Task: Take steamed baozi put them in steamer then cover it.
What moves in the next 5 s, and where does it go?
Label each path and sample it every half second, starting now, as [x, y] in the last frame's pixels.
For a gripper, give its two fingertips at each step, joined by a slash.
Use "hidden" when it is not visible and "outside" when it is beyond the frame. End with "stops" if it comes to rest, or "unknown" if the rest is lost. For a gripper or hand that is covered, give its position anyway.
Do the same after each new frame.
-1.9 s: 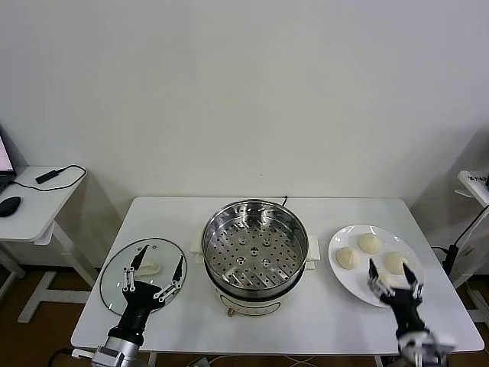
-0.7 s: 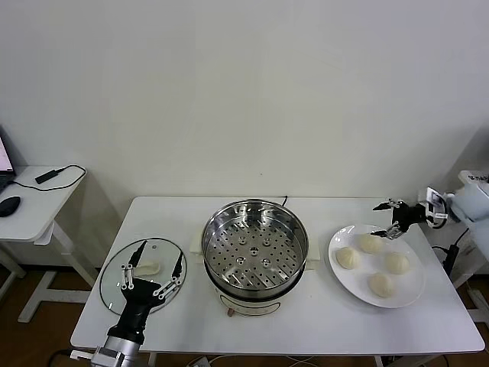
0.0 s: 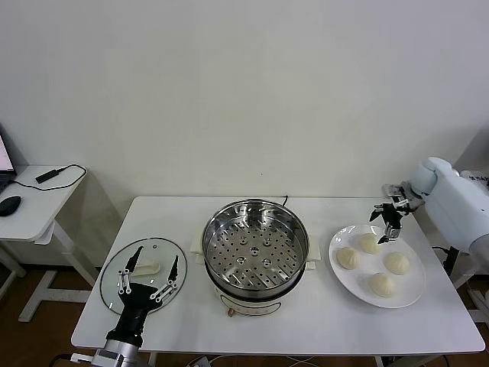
white baozi: [370, 243] [370, 243] [370, 244] [368, 225] [318, 194] [272, 209] [259, 221] [254, 228] stops
robot's left gripper: [140, 247]/[177, 256] [139, 251]/[175, 259] [137, 251]/[174, 259] [138, 247]/[175, 254] [136, 244]/[174, 252] [133, 244]/[171, 252] [129, 243]/[168, 251] [127, 242]/[167, 249] [133, 238]/[172, 246] [137, 238]/[177, 247] [135, 241]/[174, 249]
robot's right gripper: [375, 221]/[383, 244] [375, 229]/[382, 252] [373, 235]/[379, 254] [368, 212]/[375, 229] [304, 179]/[323, 193] [259, 208]/[281, 214] [247, 222]/[269, 227] [246, 220]/[274, 227] [301, 196]/[325, 216] [345, 228]/[357, 255] [353, 243]/[360, 268]

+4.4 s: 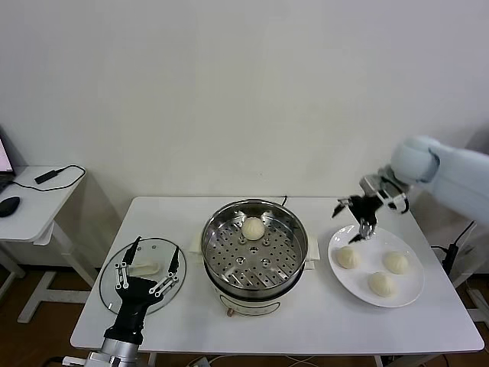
white baozi: [348, 258] [348, 258] [348, 258] [348, 258] [349, 232] [304, 235] [259, 237] [234, 247] [230, 253] stops
robot's left gripper: [137, 238]/[177, 247] [135, 241]/[175, 249] [134, 243]/[173, 250] [133, 242]/[172, 249] [136, 238]/[175, 246] [130, 231]/[170, 238] [124, 226]/[163, 231] [123, 226]/[162, 230] [121, 227]/[160, 230] [123, 226]/[162, 230] [127, 229]/[167, 235]
robot's right gripper: [341, 221]/[355, 248] [352, 241]/[359, 267] [354, 244]/[359, 269] [353, 247]/[358, 267] [349, 214]/[358, 234] [286, 194]/[298, 215] [252, 219]/[261, 241] [236, 234]/[244, 255] [230, 237]/[240, 264] [260, 212]/[274, 240] [345, 213]/[362, 241]

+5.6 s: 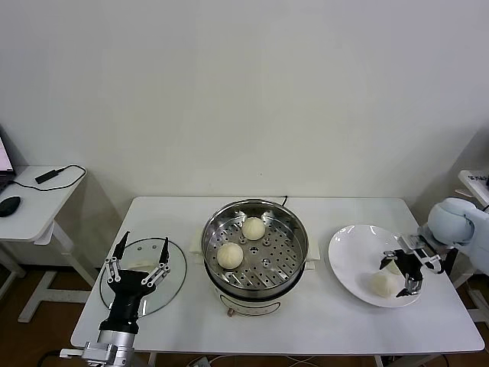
white baozi: [381, 284] [381, 284] [382, 282] [362, 250] [310, 217] [289, 230] [276, 254] [266, 273] stops
robot's left gripper: [126, 232]/[166, 238] [116, 231]/[157, 235] stops
robot's right gripper: [386, 269]/[402, 297] [384, 269]/[397, 296] [383, 271]/[393, 294] [364, 240]/[376, 261] [303, 198]/[324, 214] [271, 232]/[297, 235] [262, 258]/[287, 256] [257, 270]/[284, 265] [255, 256]/[286, 252] [318, 190]/[343, 210] [386, 216]/[401, 242]

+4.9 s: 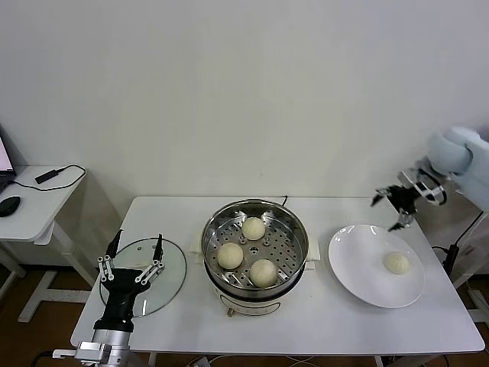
white baozi: [397, 263] [397, 263] [397, 261] [397, 256] [388, 252] [344, 244] [300, 237] [283, 236] [283, 240] [283, 244] [283, 245]
robot's right gripper: [379, 207]/[395, 233] [396, 240]/[408, 266] [399, 247]/[407, 272] [400, 252]/[406, 272] [394, 234]/[401, 253] [336, 188]/[347, 208] [290, 212]/[304, 232] [281, 228]/[293, 247] [282, 229]/[296, 250] [276, 224]/[292, 249] [229, 161]/[228, 194]

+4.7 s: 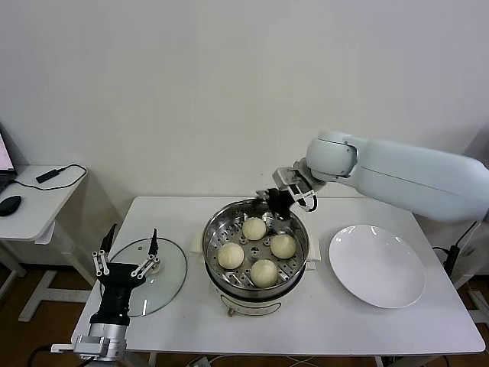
glass lid with cream handle: [143, 276] [143, 276] [143, 276] [143, 276] [143, 276] [143, 274] [138, 270] [133, 266] [131, 252] [158, 216] [233, 216]
robot's left gripper: [112, 226]/[154, 230] [126, 218]/[166, 229] [142, 230]/[168, 247] [142, 251]/[152, 270] [140, 253]/[147, 271] [140, 245]/[146, 263] [141, 239]/[146, 256] [142, 244]/[144, 252] [130, 235]/[131, 238] [139, 183]/[141, 186] [218, 181]/[220, 185]
robot's right gripper: [260, 211]/[274, 239] [247, 117]/[229, 148] [365, 137]/[331, 145] [405, 201]/[369, 201] [410, 223]/[374, 222] [415, 230]/[378, 228] [416, 232]/[378, 230] [420, 225]/[381, 222] [421, 223]/[382, 220] [422, 220]/[383, 217] [424, 222]/[385, 218]

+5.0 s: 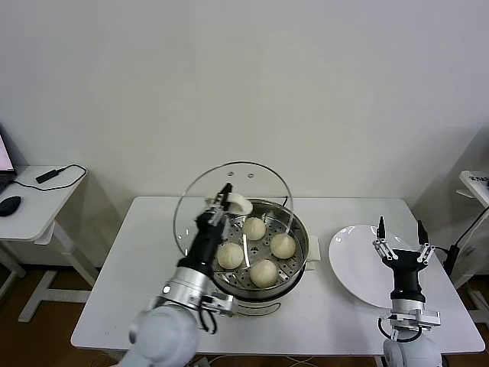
glass lid with cream handle: [233, 216] [248, 224] [256, 231] [256, 236] [256, 238] [256, 240] stops
robot's left gripper: [218, 181]/[220, 185] [250, 192]/[250, 195] [258, 197]/[258, 200] [258, 203]/[259, 206] [260, 206]/[260, 210] [258, 209]/[258, 212] [260, 210]/[260, 213] [261, 211]/[261, 214] [260, 212]/[260, 216] [260, 205]/[258, 222] [254, 208]/[253, 231]

